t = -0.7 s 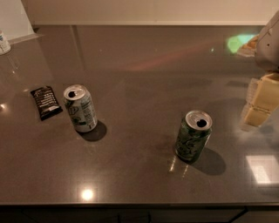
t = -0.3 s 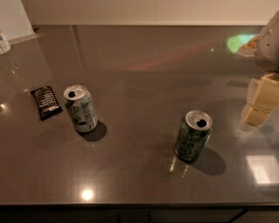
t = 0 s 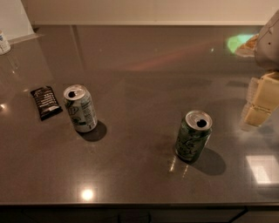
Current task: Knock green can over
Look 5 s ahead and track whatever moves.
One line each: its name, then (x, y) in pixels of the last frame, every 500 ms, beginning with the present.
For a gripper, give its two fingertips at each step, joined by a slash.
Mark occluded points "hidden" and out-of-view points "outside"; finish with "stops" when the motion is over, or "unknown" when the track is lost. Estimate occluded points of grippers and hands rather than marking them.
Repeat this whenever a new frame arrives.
green soda can: (193, 137) (193, 137) (193, 137) (193, 137) (193, 137) (193, 135) (201, 120) (214, 104) (224, 95) (235, 92) (244, 98)
robot gripper: (235, 52)/(245, 128) (221, 70)/(237, 142) (210, 82)/(226, 150) (199, 91)/(213, 155) (188, 101)/(200, 160) (186, 110)/(191, 143) (194, 97)/(196, 125) (204, 83)/(206, 108) (211, 77)/(216, 101) (219, 76)/(226, 100) (225, 83)/(236, 106)

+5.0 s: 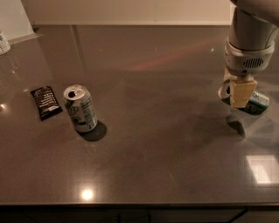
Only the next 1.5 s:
green soda can: (244, 98) (245, 103) (242, 109) (238, 113)
robot gripper: (225, 83)/(236, 106) (225, 89)/(238, 113) (228, 93)/(241, 125) (230, 96)/(244, 134)

